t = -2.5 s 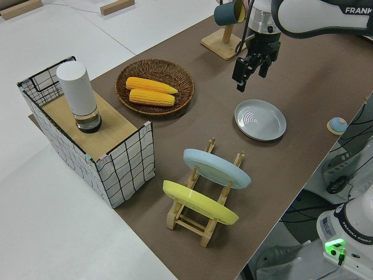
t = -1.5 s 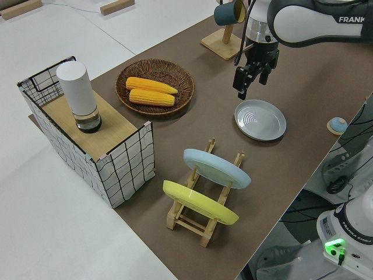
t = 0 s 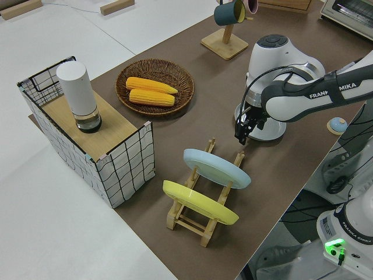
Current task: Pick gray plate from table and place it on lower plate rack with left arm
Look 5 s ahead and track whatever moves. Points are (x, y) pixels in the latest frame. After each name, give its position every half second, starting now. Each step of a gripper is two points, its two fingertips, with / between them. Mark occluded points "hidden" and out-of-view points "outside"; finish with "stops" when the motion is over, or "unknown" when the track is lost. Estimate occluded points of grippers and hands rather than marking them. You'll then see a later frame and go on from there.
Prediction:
gray plate: (261, 120) (261, 120) (262, 120) (264, 120) (266, 120) (267, 120) (266, 118) (266, 112) (266, 104) (265, 95) (264, 84)
robot's left gripper: (258, 129)/(242, 143) (256, 130)/(240, 144) (255, 131)/(241, 144) (250, 134)/(248, 136) (251, 134)/(249, 135) (251, 133)/(249, 135) (251, 128)/(250, 128) (251, 120)/(251, 121) (253, 113)/(252, 114) (253, 102)/(253, 103) (250, 92)/(250, 93)

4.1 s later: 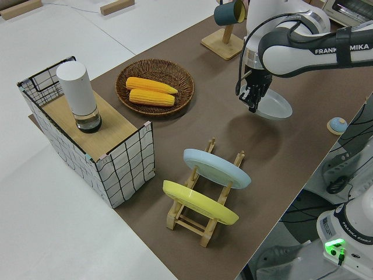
gray plate: (266, 102) (265, 92) (263, 85) (258, 100) (252, 109) (246, 117) (239, 124) (233, 132) (233, 134) (233, 137) (232, 140)
robot's left gripper: (253, 111)/(252, 111) (253, 99)/(252, 100) (250, 92)/(249, 92) (245, 104)/(245, 104) (246, 114)/(245, 114) (243, 116)/(243, 117) (241, 122)/(241, 122) (237, 127)/(237, 127) (238, 131)/(239, 131) (238, 132)/(239, 132) (239, 138)/(240, 138)

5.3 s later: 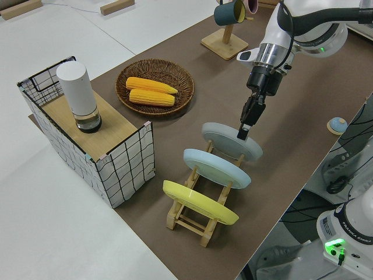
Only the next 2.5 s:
robot's left gripper: (240, 140)/(240, 140) (239, 141)/(239, 141) (238, 142)/(240, 143) (237, 136)/(243, 139) (234, 130)/(237, 132) (243, 90)/(235, 98)

